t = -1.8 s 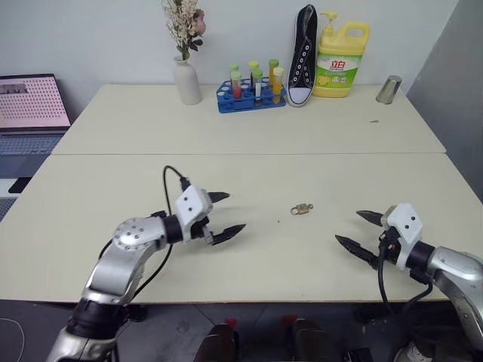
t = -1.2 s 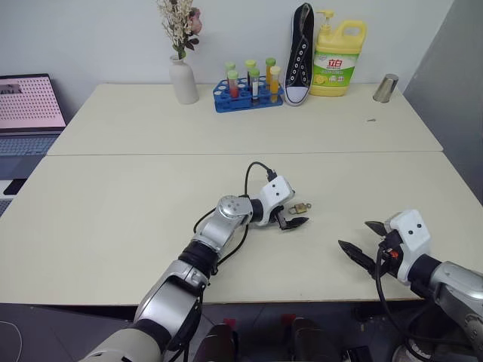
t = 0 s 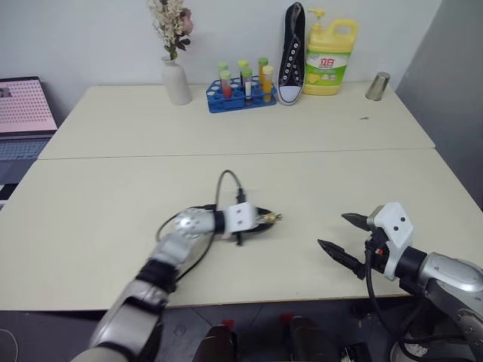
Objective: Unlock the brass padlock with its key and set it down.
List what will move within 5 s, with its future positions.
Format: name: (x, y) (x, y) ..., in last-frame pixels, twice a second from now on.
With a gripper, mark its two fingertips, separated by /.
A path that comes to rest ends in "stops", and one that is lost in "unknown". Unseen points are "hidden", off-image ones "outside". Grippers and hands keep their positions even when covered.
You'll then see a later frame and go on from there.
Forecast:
brass padlock: (266, 219) (243, 216) (249, 216) (251, 217) (253, 222) (253, 221) (253, 222) (254, 225) (256, 224) (257, 224) (256, 218)
small metal key: (278, 216) (257, 214) (262, 216) (264, 218) (267, 223) (266, 222) (266, 223) (267, 225) (269, 225) hidden hidden
left gripper: (273, 213)/(273, 222) (250, 208)/(248, 221) (255, 209)/(254, 222) (257, 210)/(256, 222) (260, 216)/(258, 226) (259, 215)/(257, 225) (259, 215)/(256, 227) (261, 218)/(258, 230) (262, 216)/(259, 230) (263, 216)/(260, 229) (244, 213)/(245, 230)
right gripper: (341, 215)/(317, 240) (288, 206)/(273, 236) (264, 204)/(251, 232) (260, 216)/(258, 220) (262, 222)/(261, 225) (261, 221)/(260, 223) (261, 218)/(258, 227) (263, 209)/(254, 238) (257, 216)/(254, 228) (256, 218)/(254, 227) (257, 214)/(255, 222)

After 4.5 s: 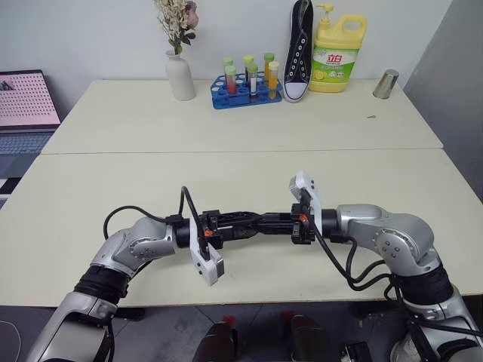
brass padlock: (257, 224) (256, 218) (256, 216) (255, 216) (255, 215) (256, 214) (257, 213) (257, 213) (258, 214) (257, 218) (254, 221)
left gripper: (263, 216)/(260, 229) (244, 213)/(245, 230) (236, 208)/(239, 217) (248, 215)/(248, 221) (254, 219)/(255, 223) (255, 216)/(256, 220) (256, 207)/(256, 210) (252, 208)/(253, 213) (240, 220)/(244, 237) (232, 203)/(246, 238) (233, 189)/(249, 223)

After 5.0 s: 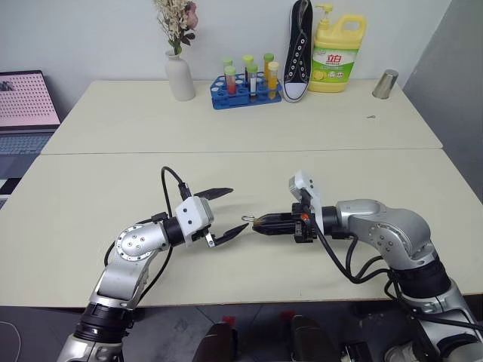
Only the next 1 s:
brass padlock: (254, 221) (250, 222) (258, 241)
left gripper: (233, 189)/(249, 223) (220, 210)/(229, 245) (223, 222)/(229, 260)
right gripper: (255, 219)/(252, 228) (251, 221)/(248, 228) (260, 239)/(257, 247)

